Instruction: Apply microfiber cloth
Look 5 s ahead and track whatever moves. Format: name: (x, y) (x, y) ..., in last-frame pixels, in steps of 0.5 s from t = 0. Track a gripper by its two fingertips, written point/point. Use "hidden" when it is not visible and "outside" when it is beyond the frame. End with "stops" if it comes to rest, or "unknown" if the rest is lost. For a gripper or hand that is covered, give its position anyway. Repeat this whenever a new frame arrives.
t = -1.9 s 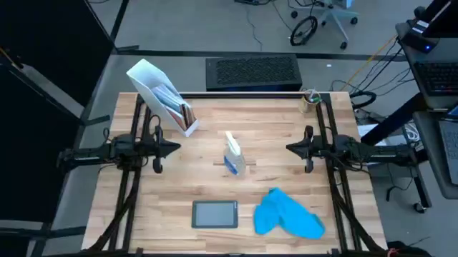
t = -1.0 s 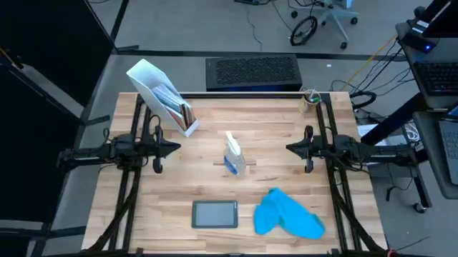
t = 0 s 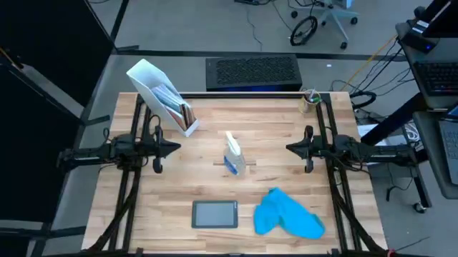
left gripper: (181, 146)/(181, 145) (181, 146)/(181, 145) (181, 146)/(181, 145) (181, 146)/(181, 144) (182, 146)/(182, 144) (181, 156)/(181, 155) (180, 170)/(181, 168) (178, 182)/(179, 181) (181, 196)/(182, 195) (191, 208)/(196, 202) (193, 207)/(197, 201)
right gripper: (286, 146)/(286, 148) (286, 146)/(286, 148) (289, 138)/(289, 140) (278, 138)/(278, 139) (250, 177)/(251, 179) (239, 196)/(240, 201) (233, 207)/(235, 215) (229, 213)/(232, 223) stops

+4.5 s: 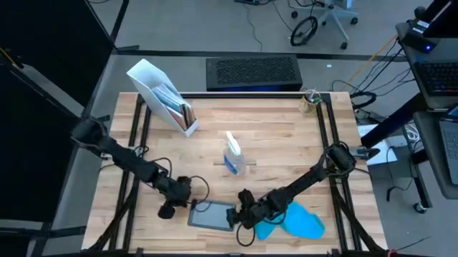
tablet with teal edge: (212, 215) (213, 213) (215, 212) (217, 211) (235, 190) (254, 170) (268, 155) (260, 161) (253, 166) (251, 164) (249, 170)
clear spray bottle: (234, 157) (234, 157) (234, 157) (234, 157) (234, 157) (234, 157) (233, 159) (230, 167) (226, 175) (225, 177) (225, 173)
left gripper: (191, 208)/(196, 202) (193, 207)/(197, 201) (194, 206)/(198, 201) (196, 205)/(200, 200) (202, 188)/(204, 182) (209, 170)/(208, 164) (214, 158)/(211, 151) (212, 165)/(210, 158) (211, 171)/(208, 165) (216, 195)/(213, 189) (221, 189)/(218, 182)
right gripper: (229, 212)/(232, 223) (228, 212)/(231, 221) (227, 212)/(229, 219) (226, 212)/(228, 218) (243, 192)/(244, 197) (260, 171)/(259, 175) (272, 156)/(271, 159) (266, 161)/(264, 164) (260, 166)/(258, 169) (257, 164)/(255, 167) (254, 170)/(253, 173)

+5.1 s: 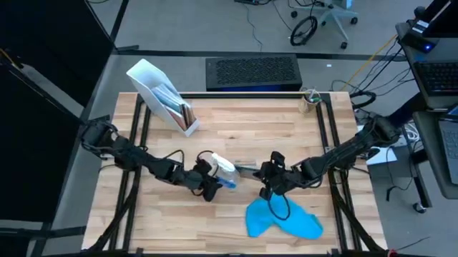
tablet with teal edge: (248, 172) (249, 176) (249, 181) (249, 185) (250, 156) (237, 135) (234, 134) (233, 137) (233, 138) stops
clear spray bottle: (225, 172) (224, 175) (222, 178) (220, 181) (220, 181) (220, 181) (220, 181) (221, 180) (223, 180) (225, 178) (230, 173)
left gripper: (223, 186)/(218, 179) (221, 186)/(217, 178) (219, 186)/(215, 177) (217, 186)/(214, 176) (210, 177)/(206, 169) (209, 179)/(208, 171) (212, 179)/(211, 169) (214, 179)/(215, 166) (216, 179)/(218, 162) (220, 178)/(221, 158) (227, 171)/(224, 152)
right gripper: (254, 172)/(253, 175) (255, 176)/(253, 179) (255, 180)/(254, 183) (256, 183)/(255, 186) (259, 156)/(258, 159) (245, 133)/(243, 137) (241, 133)/(240, 136) (240, 135)/(240, 138) (240, 136)/(240, 139) stops

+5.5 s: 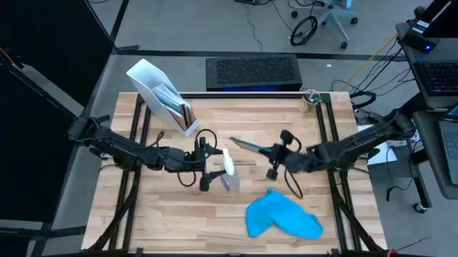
tablet with teal edge: (252, 147) (255, 165) (255, 168) stops
right gripper: (260, 148)/(258, 151) (265, 165)/(263, 169) (265, 168)/(263, 171) (264, 169)/(263, 172) (266, 170)/(264, 174) (261, 170)/(260, 174) stops

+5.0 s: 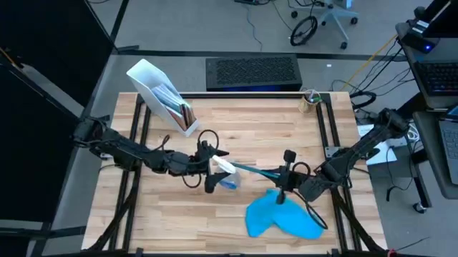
tablet with teal edge: (254, 171) (258, 168) (255, 170) (254, 176) (252, 174) (249, 170) (247, 168) (246, 165) (248, 168) (248, 177) (248, 176)
clear spray bottle: (227, 174) (226, 172) (226, 172) (227, 173) (231, 176) (233, 180) (227, 182) (218, 182) stops
left gripper: (231, 173)/(230, 153) (227, 177)/(222, 160) (220, 178)/(216, 161) (219, 168)/(213, 152) (221, 168)/(214, 152) (221, 171)/(214, 155) (219, 171)/(213, 155) (214, 169)/(208, 153) (210, 172)/(207, 154) (210, 182)/(213, 162) (212, 182)/(219, 160)
right gripper: (261, 170)/(260, 174) (265, 167)/(263, 171) (262, 169)/(261, 173) (260, 175)/(259, 178) (259, 173)/(258, 177) (256, 170)/(255, 173) (254, 167)/(252, 170) (253, 164)/(252, 167) (256, 167)/(254, 170) (256, 177)/(255, 180) (256, 176)/(254, 179)

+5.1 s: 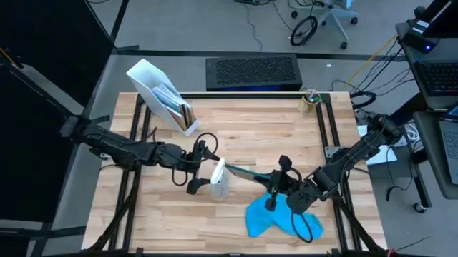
tablet with teal edge: (248, 175) (248, 176) (247, 170) (246, 165) (247, 151) (245, 141) (236, 139) (235, 140) (239, 146) (249, 161) (259, 175)
clear spray bottle: (220, 181) (221, 179) (222, 178) (222, 177) (224, 172) (225, 175) (225, 175) (225, 174) (224, 172) (221, 170) (219, 167)
left gripper: (213, 181)/(220, 159) (214, 179)/(222, 157) (216, 179)/(222, 156) (217, 178)/(222, 155) (220, 171)/(223, 149) (220, 174)/(223, 152) (220, 174)/(223, 153) (220, 173)/(223, 154) (218, 174)/(221, 155) (213, 178)/(215, 158) (208, 183)/(209, 162)
right gripper: (255, 175)/(253, 178) (258, 176)/(255, 179) (258, 171)/(256, 175) (258, 167)/(256, 170) (255, 151)/(254, 154) (253, 141)/(252, 144) (244, 139)/(243, 143) (243, 139)/(243, 143) (247, 145)/(246, 149) (257, 158)/(256, 162) (266, 172)/(265, 175)

